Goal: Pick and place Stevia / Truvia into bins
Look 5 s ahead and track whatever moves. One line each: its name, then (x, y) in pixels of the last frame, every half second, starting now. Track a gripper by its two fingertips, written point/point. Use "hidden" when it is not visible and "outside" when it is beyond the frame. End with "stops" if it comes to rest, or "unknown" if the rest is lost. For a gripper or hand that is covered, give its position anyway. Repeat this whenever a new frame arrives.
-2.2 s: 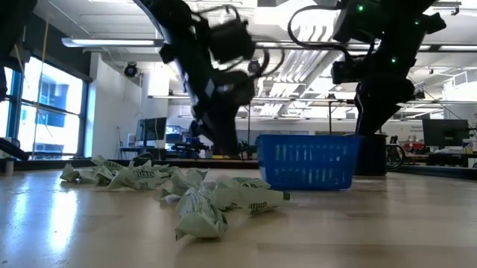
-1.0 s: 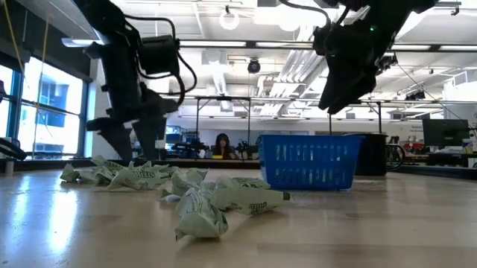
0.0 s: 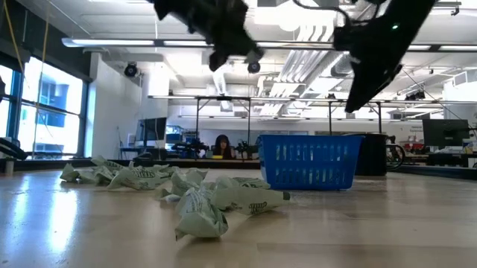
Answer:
blue plastic basket: (310, 162) (310, 162) (310, 162) (310, 162) (310, 162) (310, 162) (310, 162) (310, 162) (295, 161) (269, 161) (244, 161)
crumpled green sweetener packet: (192, 176) (192, 176) (192, 176) (192, 176) (192, 176) (195, 175) (242, 116) hidden hidden hidden hidden
robot's left gripper: (263, 59)/(264, 57) (297, 124)/(300, 118) (206, 113)/(203, 107) (170, 154)/(168, 144) (181, 168)/(207, 159) (195, 190)/(211, 189) (222, 128)/(224, 127) (289, 127)/(291, 125) (250, 97)/(261, 88) (144, 85)/(151, 81) (100, 76)/(106, 74)
robot's right gripper: (346, 112)/(351, 112) (371, 92)/(380, 94) (370, 95)/(378, 97) (372, 117)/(375, 115) (372, 131)/(372, 122) (366, 131)/(367, 123) (364, 127)/(366, 120) (378, 113)/(373, 108) (375, 102)/(364, 103) (389, 162)/(361, 163) (280, 153)/(285, 155)

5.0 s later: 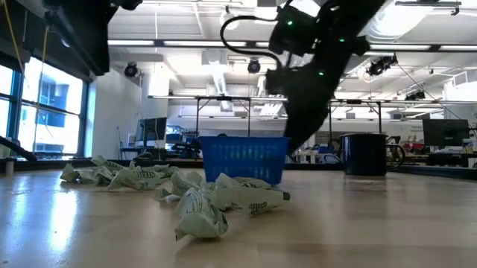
crumpled green sweetener packet: (162, 171) (162, 171) (162, 171) (162, 170) (162, 166) (215, 106) hidden hidden hidden hidden hidden
robot's left gripper: (100, 76)/(106, 74) (90, 112)/(94, 108) (152, 149)/(159, 144) (161, 177)/(169, 174) (166, 174)/(167, 174) (233, 88)/(234, 86) (234, 121)/(246, 111) (131, 94)/(136, 85) (25, 115)/(22, 111) outside (35, 115)/(35, 111)
robot's right gripper: (280, 153)/(285, 155) (315, 137)/(311, 138) (354, 131)/(358, 137) (357, 134)/(360, 135) (329, 121)/(337, 123) (329, 78)/(340, 81) (361, 91)/(361, 96) (355, 90)/(320, 109) (271, 180)/(250, 176) (254, 197)/(252, 195) (214, 70)/(214, 70)

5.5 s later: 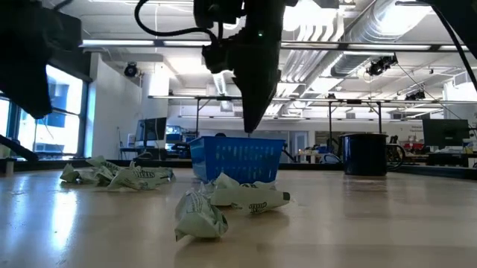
crumpled green sweetener packet: (240, 191) (240, 191) (240, 191) (240, 191) (236, 192) (227, 170) (209, 72) hidden hidden hidden hidden
robot's left gripper: (41, 117)/(50, 113) (117, 137)/(123, 135) (153, 126)/(146, 110) (137, 131)/(128, 118) (138, 131)/(129, 119) (137, 131)/(128, 120) (133, 133)/(124, 122) (132, 125)/(121, 109) (198, 132)/(214, 118) (198, 159)/(241, 149) (195, 193)/(226, 194)
robot's right gripper: (247, 133)/(249, 133) (276, 101)/(266, 99) (334, 101)/(306, 113) (268, 155)/(244, 151) (267, 190)/(238, 181) (251, 208)/(242, 204) (225, 75)/(225, 75) (261, 120)/(265, 124) (361, 109)/(353, 103) (382, 94)/(375, 92) (379, 93)/(369, 91)

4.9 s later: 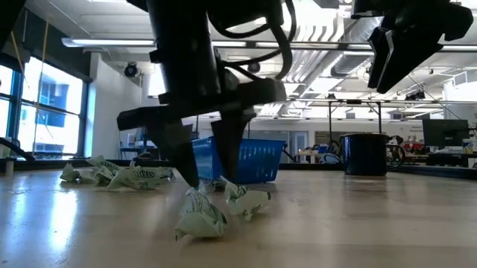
crumpled green sweetener packet: (215, 186) (177, 149) (201, 124) hidden hidden hidden hidden hidden hidden hidden hidden
crumpled green sweetener packet: (246, 200) (246, 200) (246, 200) (246, 200) (246, 200) (246, 200) (246, 200) (244, 200) (242, 162) hidden hidden
robot's left gripper: (192, 190)/(231, 189) (175, 188)/(178, 188) (225, 99)/(228, 98) (218, 110)/(238, 98) (149, 91)/(194, 55) (72, 55)/(105, 38) (71, 111)/(97, 104) (49, 127)/(71, 118) (41, 140)/(61, 130) (59, 131)/(80, 116) (94, 146)/(116, 132)
robot's right gripper: (379, 93)/(369, 91) (376, 93)/(368, 90) (382, 91)/(372, 89) (396, 83)/(379, 85) (380, 53)/(351, 71) (364, 41)/(290, 68) (285, 138)/(199, 139) (261, 219)/(207, 195) (241, 208)/(240, 208) (235, 111)/(235, 111) (240, 128)/(239, 126)

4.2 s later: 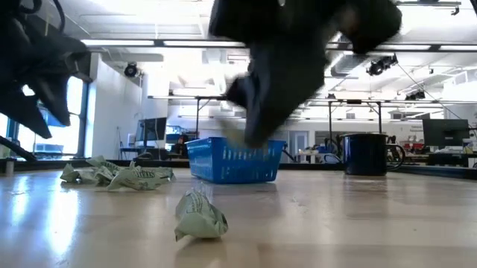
crumpled green sweetener packet: (107, 167) (107, 167) (107, 167) (109, 166) (144, 155) hidden hidden hidden hidden hidden hidden
robot's left gripper: (49, 137)/(71, 124) (68, 133)/(90, 118) (88, 161)/(111, 150) (97, 162)/(115, 153) (132, 163)/(134, 161) (203, 100)/(205, 98) (183, 118)/(199, 105) (90, 137)/(109, 136) (118, 150)/(111, 151) (126, 162)/(105, 166) (108, 179)/(97, 181)
robot's right gripper: (247, 151)/(247, 151) (230, 128)/(229, 127) (250, 124)/(248, 122) (251, 123)/(249, 121) (260, 103)/(258, 103) (307, 57)/(306, 56) (332, 71)/(326, 68) (354, 116)/(343, 110) (344, 106)/(336, 103) (342, 106)/(336, 103) (352, 105)/(345, 104)

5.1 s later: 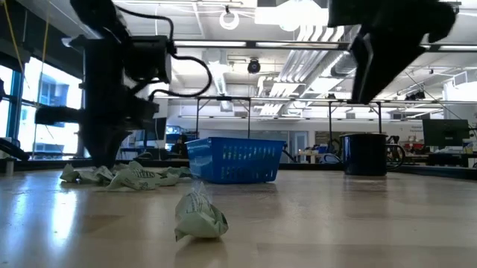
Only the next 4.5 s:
crumpled green sweetener packet: (200, 216) (200, 216) (200, 216) (200, 216) (204, 187) (209, 139) (214, 91) hidden hidden hidden
crumpled green sweetener packet: (107, 172) (225, 69) hidden hidden hidden hidden hidden hidden hidden hidden
robot's left gripper: (108, 175)/(105, 175) (222, 82)/(222, 81) (218, 108)/(221, 106) (125, 96)/(116, 94) (96, 109)/(85, 107) (96, 107)/(89, 102) (95, 113)/(95, 107) (80, 138)/(80, 137) (66, 153)/(55, 153) (72, 159)/(49, 164)
robot's right gripper: (361, 104)/(352, 103) (429, 99)/(404, 95) (428, 95)/(401, 92) (316, 54)/(309, 88) (220, 103)/(260, 127) (173, 225)/(241, 216) (263, 207)/(266, 205) (239, 88)/(241, 88) (244, 98)/(251, 90) (283, 87)/(280, 77)

